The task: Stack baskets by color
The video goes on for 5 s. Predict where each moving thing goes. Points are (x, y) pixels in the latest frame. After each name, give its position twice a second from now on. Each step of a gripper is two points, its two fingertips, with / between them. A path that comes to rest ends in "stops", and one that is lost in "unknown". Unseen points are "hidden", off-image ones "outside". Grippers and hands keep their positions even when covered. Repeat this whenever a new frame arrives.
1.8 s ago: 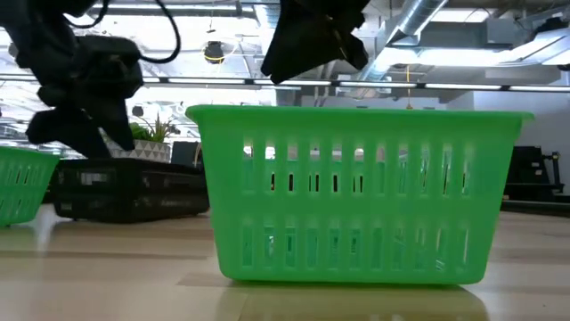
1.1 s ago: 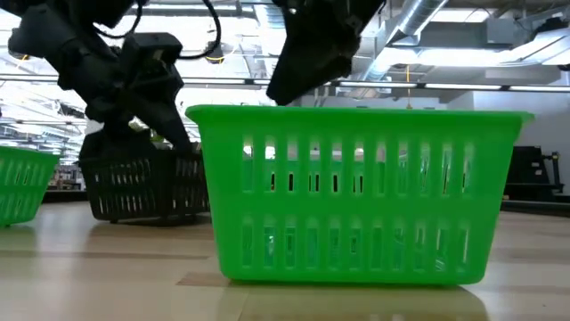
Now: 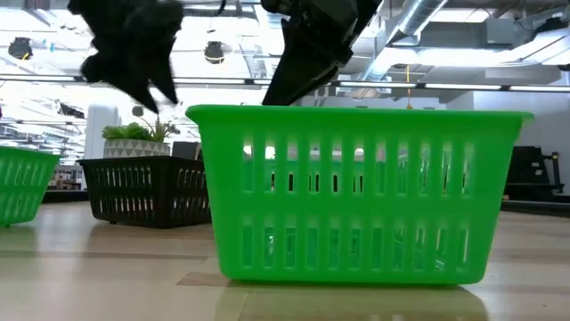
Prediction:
black plastic basket: (153, 191) (153, 191) (203, 191) (222, 192) (214, 192) (215, 188) (221, 177) (223, 184) (215, 189) (208, 193) (219, 194)
green plastic basket: (356, 193) (356, 193) (390, 194) (468, 194) (468, 194) (468, 194) (480, 194) (530, 194) stops
robot's left gripper: (158, 115)/(175, 106) (137, 174)/(158, 167) (190, 191)/(210, 178) (223, 176)/(240, 158) (211, 145)/(225, 125) (190, 148)/(204, 129) (189, 149)/(203, 131) (184, 150)/(197, 133) (179, 139)/(192, 122) stops
robot's right gripper: (264, 105)/(269, 110) (264, 100)/(269, 106) (267, 98)/(270, 104) (320, 169)/(313, 163) (281, 103)/(276, 104) (230, 127)/(227, 126) (253, 171)/(244, 166) (292, 164)/(275, 158) (320, 149)/(284, 137) (309, 154)/(273, 140) (323, 198)/(287, 182)

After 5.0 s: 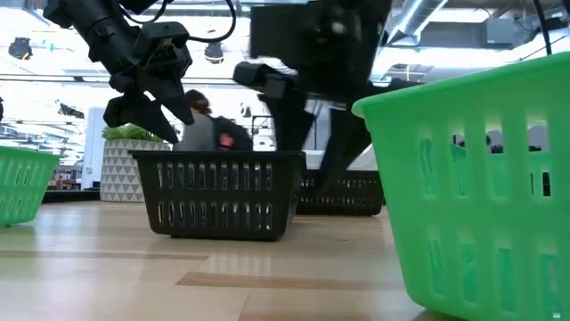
black plastic basket: (219, 194) (219, 187) (255, 139) (309, 77) (328, 112) (339, 144) (339, 163) (337, 177) (337, 186) stops
robot's left gripper: (177, 141)/(191, 124) (175, 142)/(188, 127) (176, 141)/(188, 127) (167, 65)/(178, 45) (150, 61)/(160, 41) (152, 63)/(162, 44) (150, 65)/(161, 46) (149, 65)/(160, 46) stops
robot's right gripper: (323, 198)/(287, 182) (296, 182)/(286, 177) (297, 122)/(297, 122) (339, 53)/(339, 53) (354, 103)/(354, 103) (348, 136)/(348, 136) (349, 147)/(348, 145) (351, 140)/(348, 136) (340, 68)/(343, 67) (480, 53)/(484, 56) outside

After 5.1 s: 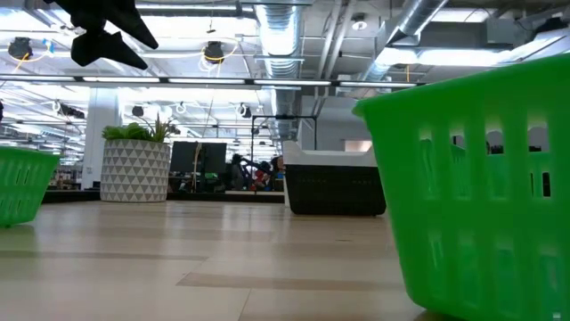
green plastic basket: (530, 194) (530, 194) (530, 194) (530, 194) (530, 194) (530, 194) (530, 194) (530, 194) (530, 194) (546, 169) (562, 144)
green plastic basket: hidden hidden hidden hidden (363, 174) (356, 189) (354, 194) stops
robot's right gripper: outside outside (536, 168)/(535, 168) (397, 134)/(397, 134) (361, 125)/(361, 126) (351, 121)/(348, 124) (413, 28)/(404, 46) (562, 81)/(494, 102) (528, 109)/(456, 127) (519, 164)/(452, 170) outside

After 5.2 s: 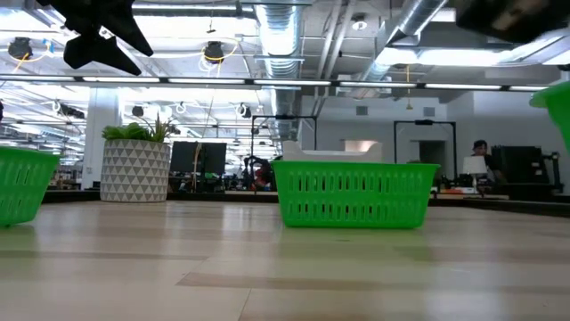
green plastic basket: (568, 134) (568, 134) (568, 134) (568, 134) (568, 134) (563, 134) (471, 115) (358, 92) (364, 130) (364, 150) (360, 159)
robot's right gripper: outside outside outside outside outside outside (409, 29)/(408, 30) (339, 86)/(339, 86) (341, 134)/(340, 134) (339, 132)/(337, 133) (337, 130)/(330, 134)

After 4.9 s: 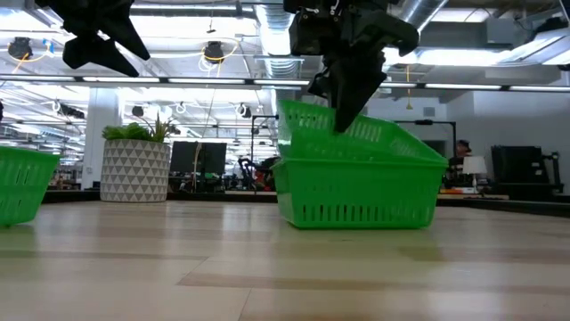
green plastic basket: (361, 157) (356, 166) (357, 174) (356, 179) (353, 185) stops
green plastic basket: (7, 185) (7, 185) (7, 185) (7, 185) (7, 185) (7, 185) (7, 185) (7, 185) (10, 186) (29, 187) (92, 187)
robot's left gripper: (139, 75)/(148, 60) (139, 75)/(148, 60) (136, 77)/(146, 62) (136, 78)/(146, 63) (136, 77)/(145, 62) (108, 98)/(115, 77) (41, 104)/(46, 77) outside outside outside (85, 150)/(88, 129)
robot's right gripper: (339, 131)/(333, 134) (327, 131)/(320, 135) (328, 161)/(327, 162) (331, 153)/(326, 155) (309, 89)/(304, 100) (354, 8)/(337, 36) outside outside outside outside outside/(357, 1)

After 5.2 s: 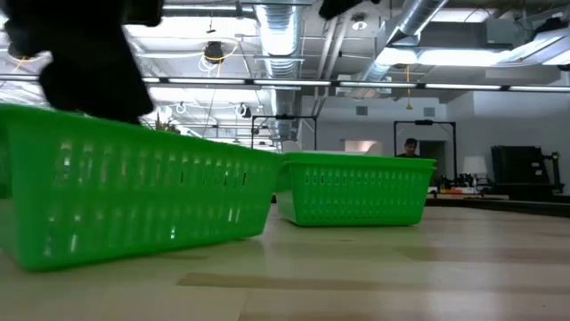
robot's left gripper: (142, 137)/(148, 113) (111, 90)/(109, 56) (16, 41)/outside outside outside (14, 161)/(32, 135) outside/(13, 162) outside stops
robot's right gripper: outside/(327, 16) outside/(276, 9) outside outside outside (188, 1)/(194, 21) (154, 69)/(160, 85) (159, 81)/(164, 91) (158, 90)/(161, 99) (155, 114)/(158, 120) (151, 107)/(155, 114)

